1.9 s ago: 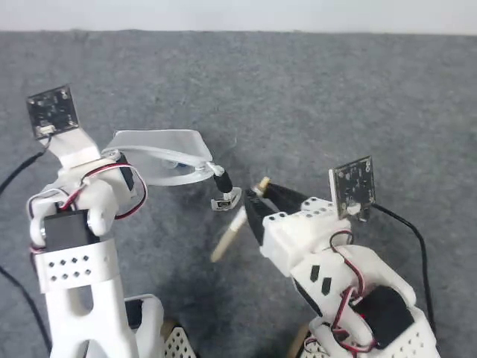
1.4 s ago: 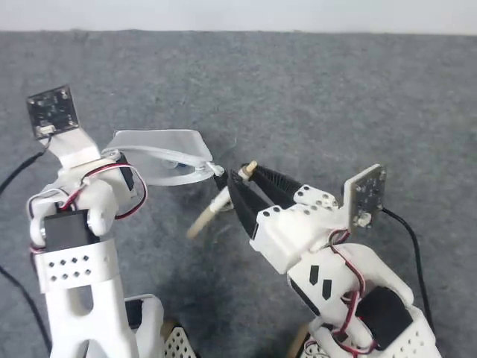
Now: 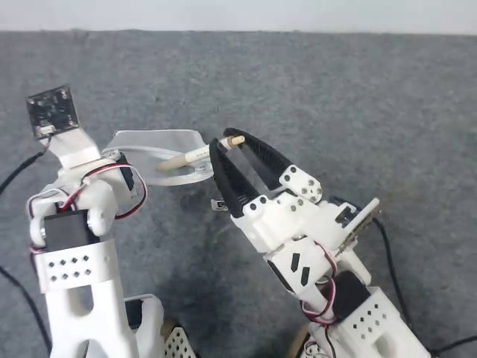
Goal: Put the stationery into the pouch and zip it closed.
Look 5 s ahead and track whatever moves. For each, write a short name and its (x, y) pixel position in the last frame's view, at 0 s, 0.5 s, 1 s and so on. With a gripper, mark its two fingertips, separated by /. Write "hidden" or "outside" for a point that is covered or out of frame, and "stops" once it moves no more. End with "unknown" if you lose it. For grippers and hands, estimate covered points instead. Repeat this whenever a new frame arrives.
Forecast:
white mesh zipper pouch: (158, 157) (157, 157) (157, 157) (157, 157) (157, 157) (157, 157) (157, 157) (157, 157) (157, 157) (152, 158) (145, 158)
beige and white pen: (200, 154) (195, 151) (176, 158) (168, 164) (165, 166) (165, 166) (163, 165) (157, 163) (155, 162) (151, 162) (146, 163)
green and white glue stick: (169, 162) (169, 162) hidden hidden hidden hidden hidden (168, 163) (168, 163) (163, 163) (157, 163)
left gripper: (111, 152)/(119, 151) (111, 152)/(119, 151) (111, 152)/(119, 151) (111, 152)/(119, 151) (111, 152)/(119, 151) (111, 152)/(119, 151) (111, 152)/(119, 151) (111, 152)/(119, 151) (111, 152)/(119, 151) (106, 152)/(114, 151) (99, 153)/(107, 151)
right gripper: (214, 139)/(226, 131) (208, 137)/(220, 129) (186, 150)/(197, 140) (168, 168)/(184, 148) (172, 177)/(187, 158) (191, 180)/(199, 170) (195, 179)/(200, 175) (179, 175)/(184, 170) (181, 181)/(187, 177) (193, 192)/(206, 181) (202, 199)/(223, 180)

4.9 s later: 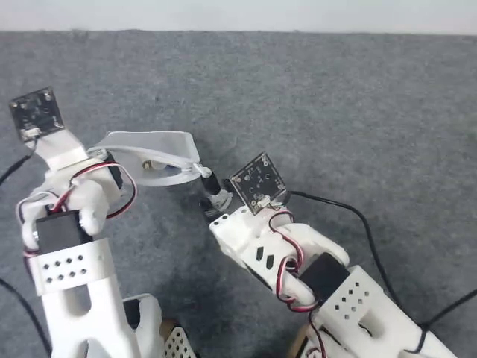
white mesh zipper pouch: (145, 158) (146, 159) (146, 159) (146, 160) (150, 158) (157, 155) (173, 153) (186, 151) (186, 146) (185, 141) (178, 148)
beige and white pen: (146, 163) (146, 163) (146, 164) (145, 164) (147, 162) (148, 161) hidden hidden hidden (180, 144) (174, 149)
green and white glue stick: (157, 163) (157, 163) (157, 164) (157, 165) (158, 164) (164, 164) (181, 163) (195, 158) (194, 153) (193, 148) (186, 151)
left gripper: (99, 153)/(107, 151) (99, 153)/(107, 151) (99, 153)/(107, 151) (99, 153)/(107, 151) (106, 151)/(116, 149) (127, 149)/(137, 147) (169, 154)/(178, 154) (188, 163)/(204, 165) (172, 163)/(201, 167) (156, 163)/(197, 169) (148, 160)/(194, 165)
right gripper: (202, 200)/(224, 180) (200, 197)/(219, 180) (198, 194)/(214, 180) (197, 191)/(209, 180) (193, 211)/(206, 196) (188, 233)/(200, 216) (183, 250)/(195, 231) (186, 244)/(198, 226) (192, 229)/(207, 213) (198, 214)/(216, 199) (200, 208)/(219, 194)

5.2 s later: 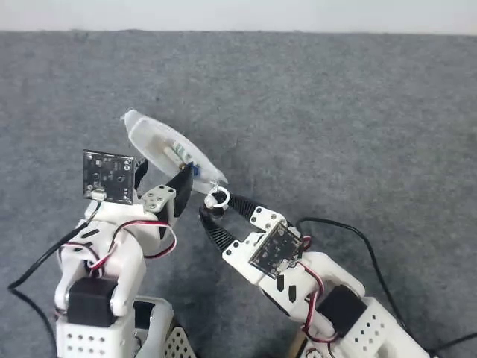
white mesh zipper pouch: (173, 153) (198, 153) (238, 180) (250, 174) (264, 157) (272, 159) (270, 163) (270, 163) (263, 149) (259, 139) (254, 136)
beige and white pen: (171, 153) (192, 169) hidden hidden (253, 166) (262, 171) (259, 172) (260, 172) (259, 155) (247, 152) (245, 149)
green and white glue stick: (182, 154) (201, 159) (221, 175) (230, 170) (238, 163) (247, 164) (247, 166) (247, 169) (249, 162) (243, 157) (240, 154)
left gripper: (147, 158)/(193, 162) (176, 155)/(219, 166) (204, 175)/(241, 202) (172, 164)/(217, 182) (171, 170)/(224, 195) (194, 181)/(238, 211) (206, 174)/(236, 212) (224, 174)/(240, 207) (225, 177)/(232, 186) (218, 172)/(224, 181) (215, 172)/(222, 178)
right gripper: (200, 207)/(219, 194) (186, 249)/(198, 228) (189, 257)/(206, 236) (204, 226)/(220, 209) (227, 198)/(244, 183) (236, 203)/(251, 189) (230, 210)/(245, 194) (233, 216)/(248, 198) (232, 204)/(248, 186) (248, 178)/(264, 163) (252, 169)/(269, 155)

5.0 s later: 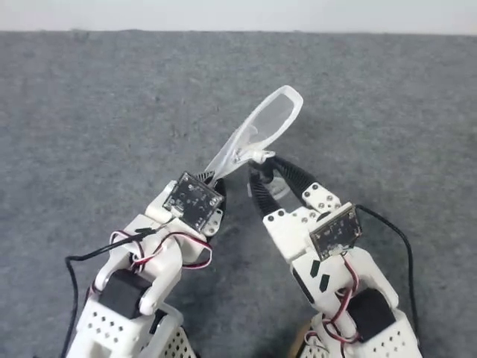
white mesh zipper pouch: (254, 136) (255, 149) (255, 160) (251, 157) (243, 146) (240, 144) (234, 151) (233, 151) (233, 151) (228, 149) (227, 149)
beige and white pen: (245, 149) (251, 156) (252, 164) (247, 161) (240, 150) hidden hidden hidden hidden hidden hidden
green and white glue stick: (240, 154) (242, 162) (242, 170) (237, 170) (230, 163) hidden hidden hidden hidden hidden hidden
left gripper: (215, 172)/(222, 178) (207, 172)/(227, 193) (206, 172)/(228, 203) (208, 175)/(224, 203) (209, 177)/(218, 199) (208, 176)/(218, 189) (210, 172)/(218, 186) (209, 172)/(219, 186) (209, 172)/(219, 186) (205, 171)/(215, 182) (204, 171)/(215, 181)
right gripper: (252, 169)/(269, 155) (233, 194)/(250, 179) (224, 212)/(242, 197) (221, 221)/(238, 205) (216, 228)/(232, 210) (204, 224)/(222, 206) (219, 185)/(235, 169) (239, 173)/(248, 163) (227, 232)/(247, 189) (211, 218)/(229, 183) (215, 202)/(225, 180)

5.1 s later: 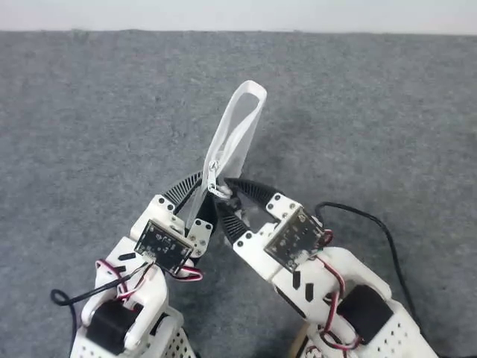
left gripper: (204, 171)/(215, 181) (204, 171)/(215, 180) (204, 171)/(216, 179) (204, 171)/(216, 179) (204, 171)/(215, 180) (204, 171)/(216, 179) (204, 171)/(217, 177) (203, 173)/(221, 189) stops
right gripper: (215, 198)/(224, 179) (224, 174)/(232, 163) (241, 139)/(247, 135) (240, 165)/(254, 148) (238, 191)/(260, 161) (222, 190)/(240, 168) (222, 175)/(233, 162) (221, 188)/(232, 178) (220, 194)/(231, 183) (223, 189)/(234, 178) (237, 160)/(246, 142)

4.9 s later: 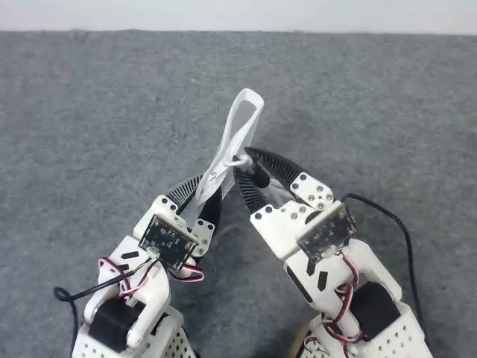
white mesh zipper pouch: (227, 154) (224, 154) (226, 154) (226, 155) (221, 162) (217, 166) (217, 166) (216, 164) (217, 163) (218, 159) (220, 155)
left gripper: (204, 174)/(220, 186) (204, 173)/(220, 183) (205, 173)/(220, 181) (204, 173)/(222, 179) (199, 171)/(232, 181) (199, 169)/(213, 172) (202, 169)/(215, 175) (201, 170)/(214, 175) (200, 170)/(214, 175) (196, 169)/(209, 173) (191, 169)/(205, 172)
right gripper: (236, 166)/(245, 148) (241, 136)/(251, 120) (245, 130)/(256, 116) (246, 129)/(257, 115) (234, 146)/(243, 132) (231, 148)/(241, 136) (237, 136)/(245, 121) (240, 120)/(250, 106) (253, 102)/(262, 91) (257, 94)/(267, 83) (261, 86)/(271, 75)

